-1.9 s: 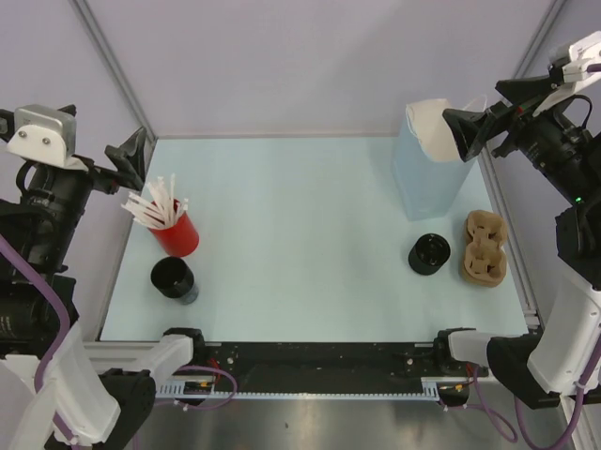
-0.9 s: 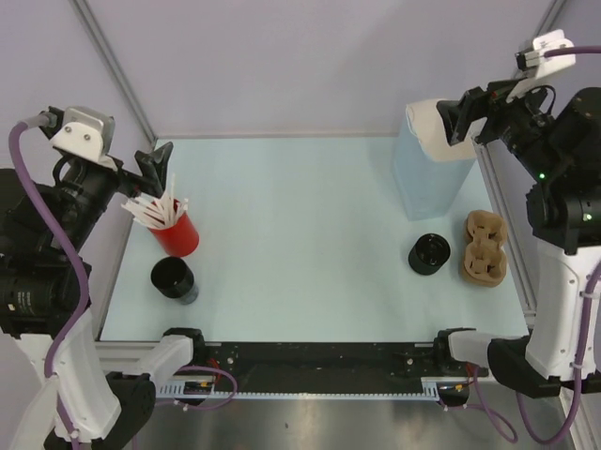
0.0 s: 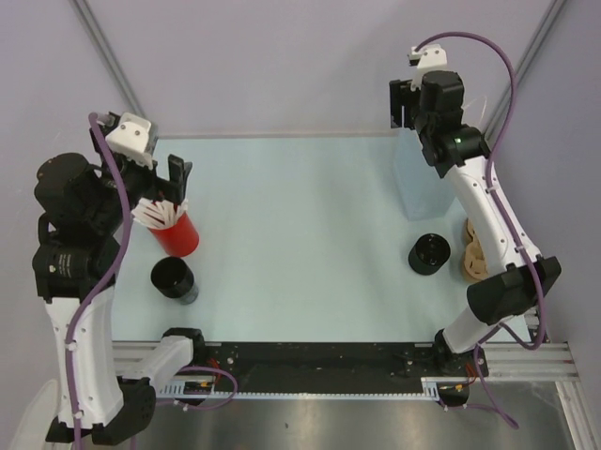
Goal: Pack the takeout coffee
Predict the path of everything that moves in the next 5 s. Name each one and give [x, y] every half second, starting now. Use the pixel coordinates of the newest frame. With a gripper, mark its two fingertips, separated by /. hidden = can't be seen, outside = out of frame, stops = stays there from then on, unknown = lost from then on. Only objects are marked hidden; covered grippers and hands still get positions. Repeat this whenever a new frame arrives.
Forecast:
light blue paper bag: [433, 161] [433, 161] [433, 161] [433, 161] [433, 161] [400, 163] [360, 167] [325, 171] [314, 174] stops
robot's left gripper: [145, 143]/[190, 161] [150, 149]/[193, 166] [153, 150]/[196, 168] [155, 151]/[197, 169] [156, 152]/[198, 170] [157, 153]/[198, 171] [157, 154]/[198, 172] [158, 156]/[199, 173] stops
robot's right gripper: [399, 107]/[431, 102] [399, 116]/[418, 114] [400, 117]/[405, 116] [402, 116]/[402, 116] [399, 117]/[399, 117] [376, 113]/[376, 113] [331, 117]/[331, 117] [288, 130]/[288, 130] [267, 137]/[288, 122] [363, 68]/[385, 62] [365, 125]/[379, 121]

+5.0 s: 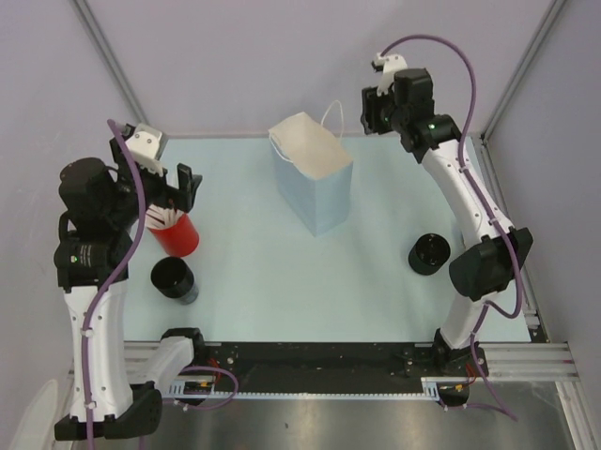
light blue paper bag: [312, 174] [312, 174] [306, 178] [295, 182] [289, 184] stops
robot's left gripper: [160, 159]/[200, 175] [162, 157]/[201, 173] [162, 157]/[201, 173] [163, 157]/[202, 174] [163, 158]/[202, 175] [166, 158]/[204, 175] [167, 158]/[205, 175] [170, 161]/[207, 179] [173, 173]/[207, 194] [175, 177]/[209, 197] [176, 176]/[209, 197]
robot's right gripper: [364, 119]/[378, 115] [361, 172]/[373, 170] [337, 184]/[346, 182] [323, 208]/[331, 206] [330, 202]/[340, 198] [441, 207]/[466, 189] [484, 244]/[504, 220] [486, 249]/[500, 227] [486, 253]/[496, 232] [481, 253]/[489, 233] [483, 247]/[486, 238]

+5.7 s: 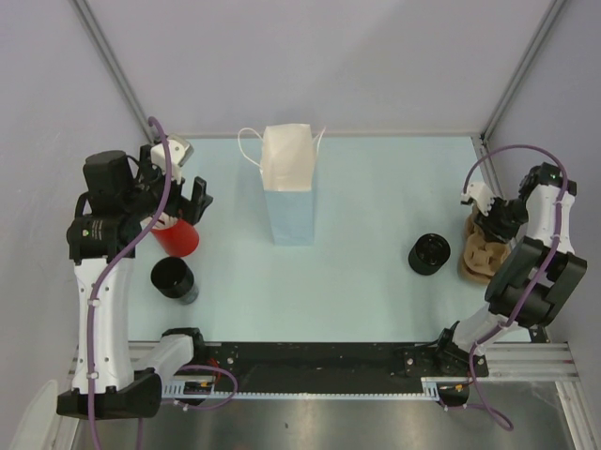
brown pulp cup carrier: [487, 241] [481, 223] [416, 215] [373, 227] [366, 233] [365, 235] [363, 236] [362, 237] [371, 225] [393, 189] [416, 128]
robot's left gripper: [178, 177]/[211, 197] [181, 177]/[213, 198] [190, 179]/[220, 201] [187, 179]/[219, 199] [185, 180]/[218, 200] [184, 182]/[217, 201] [184, 182]/[217, 202] [184, 183]/[217, 202] [185, 183]/[218, 202] [182, 162]/[216, 184] [207, 120]/[238, 138]
robot's right gripper: [487, 240]/[490, 232] [476, 218]/[481, 210] [413, 212]/[416, 205] [369, 229]/[371, 223] [363, 235]/[368, 229] [360, 243]/[372, 225] [361, 245]/[369, 231] [361, 242]/[367, 232] [363, 236]/[365, 232] [400, 189]/[404, 184] [414, 133]/[420, 129]

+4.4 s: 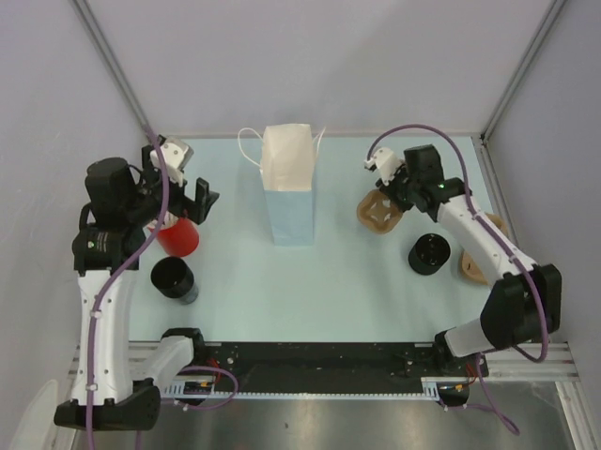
light blue paper bag: [289, 184] [289, 184] [289, 184] [292, 185] [298, 189] [304, 192] [306, 195] [305, 198] [304, 201] stops
brown pulp cup carrier: [390, 200] [412, 138] [415, 95] [397, 92] [375, 113] [353, 133] [338, 151] [331, 165] [323, 180] [319, 189] [318, 191]
robot's left gripper: [184, 172]/[217, 193] [198, 123]/[230, 143] [232, 129]/[256, 142] [248, 137]/[252, 140] [259, 130]/[259, 130] [290, 139]/[290, 139] [298, 143]/[298, 143] [300, 142]/[300, 142] [315, 146]/[315, 146] [310, 139]/[310, 139] [311, 139]/[311, 139]
robot's right gripper: [391, 200]/[395, 196] [413, 144]/[419, 140] [429, 87]/[437, 82] [374, 101]/[381, 95] [342, 109]/[348, 103] [332, 128]/[337, 123] [340, 151]/[345, 146] [346, 167]/[351, 163] [330, 181]/[334, 177] [322, 191]/[325, 187] [319, 195]/[322, 192]

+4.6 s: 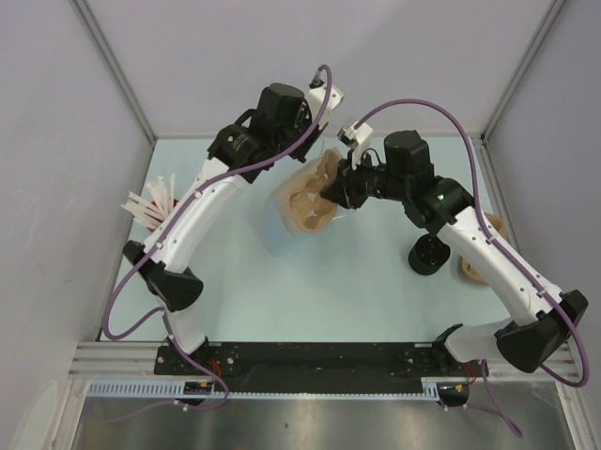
light blue paper bag: [301, 204] [302, 205] [302, 206] [303, 207] [304, 206] [304, 204] [304, 205] [304, 205] [303, 206] [302, 204] [302, 192]
brown pulp cup carrier: [318, 190] [317, 191] [317, 191] [313, 197] [310, 200] [312, 205] [312, 207] [312, 209] [309, 210] [307, 208] [305, 199]
robot's left gripper: [310, 139]/[310, 139] [312, 139]/[312, 139] [316, 142]/[316, 142] [308, 139]/[308, 139] [296, 132]/[296, 132] [299, 133]/[299, 133] [299, 133]/[299, 133] [300, 134]/[300, 134] [302, 136]/[302, 136] [300, 135]/[300, 135] [301, 122]/[301, 122]
robot's right gripper: [322, 192]/[325, 189] [319, 195]/[322, 192] [322, 192]/[325, 189] [320, 195]/[323, 193] [316, 197]/[319, 195] [313, 205]/[316, 203] [312, 210]/[315, 207] [311, 212]/[314, 209] [308, 214]/[314, 208] [303, 212]/[317, 198] [313, 190]/[331, 173]

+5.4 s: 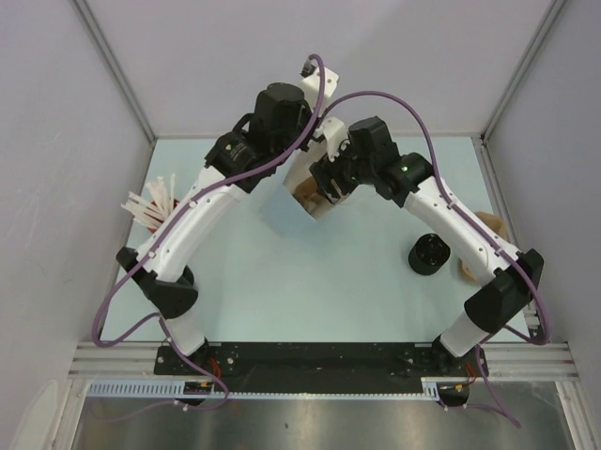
light blue paper bag: [302, 189] [309, 196] [308, 197] [307, 198] [313, 202] [314, 201] [298, 185] [308, 216] [308, 216] [317, 221] [324, 246]
brown pulp cup carrier: [306, 197] [308, 213] [307, 214] [306, 215] [306, 215] hidden [289, 188] [300, 212] [301, 213] hidden hidden
robot's left gripper: [304, 119]/[304, 119] [299, 133]/[299, 133] [300, 135]/[300, 135] [300, 136]/[300, 136] [300, 132]/[300, 132] [290, 154]/[290, 154] [294, 112]/[294, 112] [305, 177]/[305, 177] [301, 175]/[301, 175] [287, 151]/[287, 151] [287, 170]/[287, 170]
robot's right gripper: [318, 190]/[336, 170] [326, 182]/[344, 156] [346, 212]/[355, 181] [341, 216]/[346, 194] [344, 181]/[344, 181] [341, 201]/[341, 201] [336, 211]/[336, 211] [346, 273]/[346, 273] [347, 264]/[347, 264] [344, 157]/[344, 157] [332, 189]/[332, 189]

